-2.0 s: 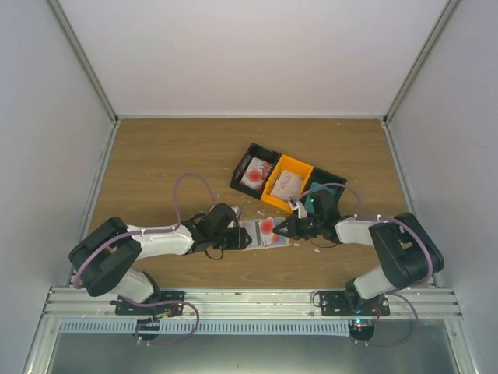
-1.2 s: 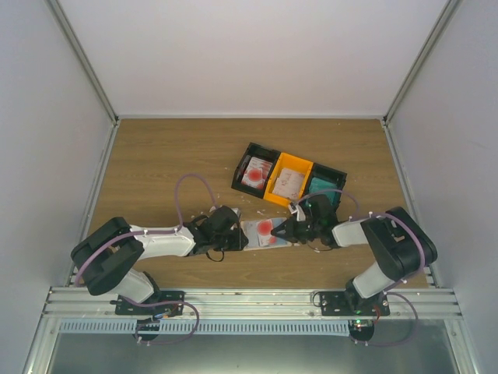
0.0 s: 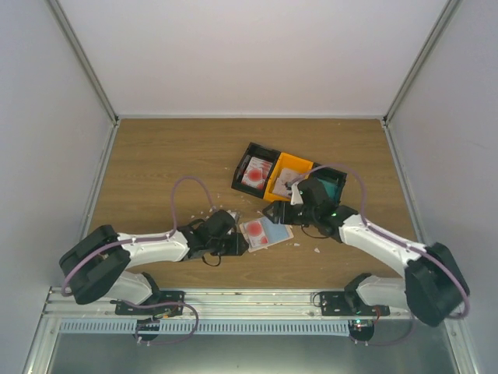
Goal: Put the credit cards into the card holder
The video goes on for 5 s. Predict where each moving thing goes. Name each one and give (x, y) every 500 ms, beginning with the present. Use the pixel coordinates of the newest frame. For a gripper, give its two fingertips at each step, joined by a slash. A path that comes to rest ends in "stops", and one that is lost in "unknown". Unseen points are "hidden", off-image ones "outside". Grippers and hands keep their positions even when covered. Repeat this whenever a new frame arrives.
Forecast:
teal credit card: (321, 195) (321, 195) (321, 195) (321, 195) (321, 196) (316, 196) (306, 196) (300, 196) stops
row of black and yellow card bins: (289, 182) (289, 182) (289, 182) (289, 182) (289, 182) (283, 181) (274, 179) (269, 178) stops
robot's left gripper: (237, 246)/(248, 246) (228, 224)/(252, 225) (233, 208)/(257, 215) (242, 216)/(263, 223) (249, 211)/(265, 213) (245, 205)/(259, 205) (252, 209)/(262, 209) (258, 203)/(267, 203) stops
robot's right gripper: (263, 212)/(278, 213) (301, 177)/(326, 176) (320, 178)/(346, 179) (331, 184)/(346, 186) (316, 186)/(328, 186) (295, 191)/(308, 188) (288, 193)/(298, 190) (287, 197)/(296, 194) (287, 198)/(294, 196) (285, 207)/(291, 204) (283, 209)/(293, 205)

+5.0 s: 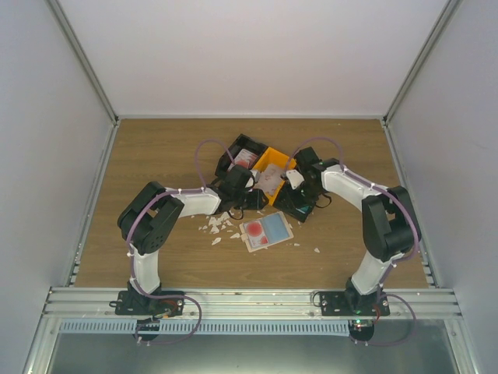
robot's right gripper: (283, 209)/(293, 205) (281, 206)/(290, 203) (284, 206)/(291, 203) (284, 207)/(296, 203) (284, 207)/(292, 204) (287, 206)/(292, 204) (287, 205)/(290, 204) (284, 206)/(296, 202) (288, 196)/(301, 192) (288, 196)/(304, 190) (285, 199)/(299, 193)

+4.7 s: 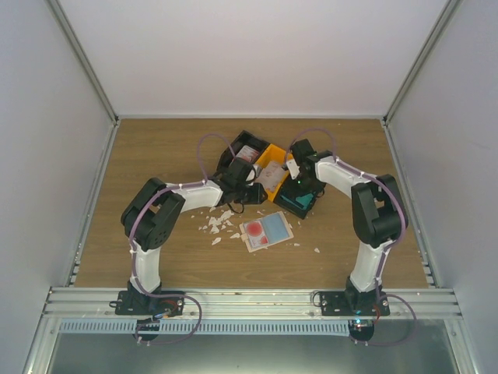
teal credit card: (300, 196) (300, 196) (300, 196) (299, 196) (299, 196) (289, 189) (278, 182) (269, 195) (269, 193) (269, 196) (262, 208)
robot's left gripper: (260, 197)/(267, 197) (260, 197)/(267, 197) (260, 197)/(267, 197) (260, 197)/(267, 197) (260, 196)/(267, 196) (259, 188)/(266, 188) (251, 180)/(263, 185) (252, 194)/(258, 199) (258, 196)/(259, 198) (264, 200)/(264, 200) (253, 211)/(253, 211)
robot's right gripper: (287, 197)/(300, 191) (286, 199)/(299, 192) (285, 195)/(294, 191) (285, 205)/(292, 201) (288, 203)/(292, 202) (293, 191)/(293, 191) (281, 181)/(281, 181) (274, 194)/(274, 194) (274, 192)/(274, 192) (273, 196)/(273, 196) (273, 205)/(281, 205)

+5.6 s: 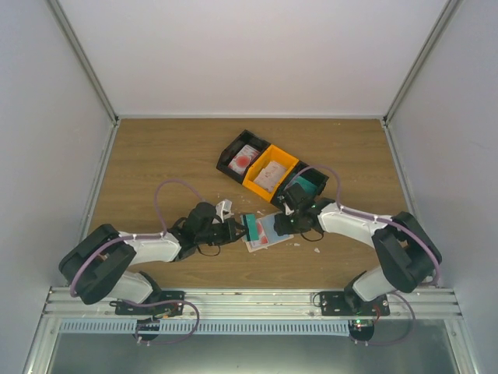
beige card holder: (266, 231) (260, 233) (254, 234) (251, 235) (251, 236) (251, 236) (247, 238) (245, 239) stops
red and white credit card: (256, 234) (250, 235) (244, 236) (240, 236) (240, 238) (240, 239) (237, 240) (234, 241) stops
teal credit card: (250, 228) (247, 228) (245, 229) (244, 230) (247, 233) (249, 235) stops
robot's left gripper: (247, 230)/(248, 230) (246, 232)/(247, 232) (240, 232)/(241, 232) (239, 234)/(239, 234) (242, 238)/(243, 238) (247, 239)/(247, 239) (243, 238)/(244, 238) (247, 240)/(249, 238) (243, 241)/(250, 238) (236, 242)/(244, 239) (242, 241)/(244, 241)
robot's right gripper: (275, 228)/(289, 226) (269, 234)/(281, 233) (265, 234)/(279, 232) (266, 235)/(277, 233) (265, 235)/(275, 234) (265, 235)/(275, 234) (260, 236)/(269, 235) (255, 237)/(265, 237) stops

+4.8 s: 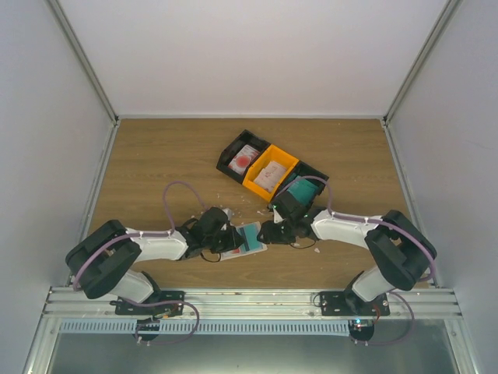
beige card holder: (241, 241) (242, 239) (241, 238) (244, 235) (249, 229) (245, 231) (243, 231) (242, 231) (242, 231) (243, 230) (246, 229)
red and white credit card: (231, 242) (232, 240) (232, 239) (235, 238) (242, 231) (243, 231) hidden hidden hidden hidden hidden
teal credit card: (250, 238) (253, 237) (253, 236) (254, 232) (259, 225) hidden hidden hidden hidden hidden hidden
robot's left gripper: (241, 241)/(244, 240) (243, 241)/(244, 241) (244, 240)/(245, 240) (239, 236)/(245, 235) (221, 235)/(228, 234) (217, 237)/(223, 236) (223, 235)/(227, 234) (223, 232)/(228, 231) (221, 234)/(226, 232) (227, 238)/(234, 236) (231, 235)/(236, 234)
robot's right gripper: (258, 239)/(269, 239) (253, 240)/(261, 241) (245, 238)/(254, 240) (254, 232)/(255, 232) (260, 224)/(264, 224) (240, 226)/(256, 224) (237, 224)/(252, 224) (240, 222)/(254, 222) (235, 232)/(247, 233) (235, 232)/(248, 233) (243, 228)/(256, 229)

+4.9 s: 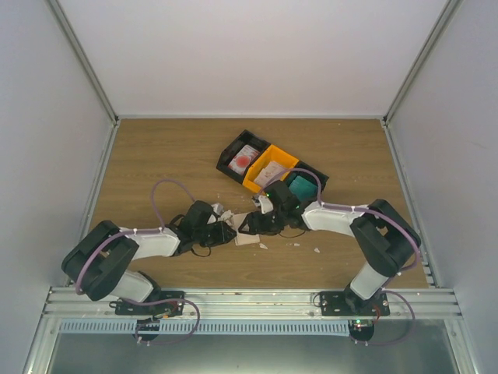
beige card holder: (246, 229) (245, 231) (243, 232) (243, 237) (244, 244) (243, 242) (247, 237) (246, 227) (245, 227) stops
robot's left gripper: (231, 235)/(236, 234) (230, 236)/(235, 235) (221, 219)/(233, 216) (229, 225)/(240, 224) (230, 236)/(234, 235) (229, 239)/(234, 238) (228, 237)/(235, 236) (230, 222)/(241, 221) (232, 227)/(240, 226) (232, 227)/(237, 227) (233, 228)/(235, 228)
robot's right gripper: (239, 230)/(252, 231) (244, 226)/(258, 222) (244, 235)/(256, 229) (244, 241)/(252, 231) (242, 237)/(256, 227) (233, 274)/(241, 265) (251, 250)/(259, 247) (255, 235)/(264, 229) (251, 238)/(259, 228) (253, 236)/(261, 227) (259, 225)/(266, 220)

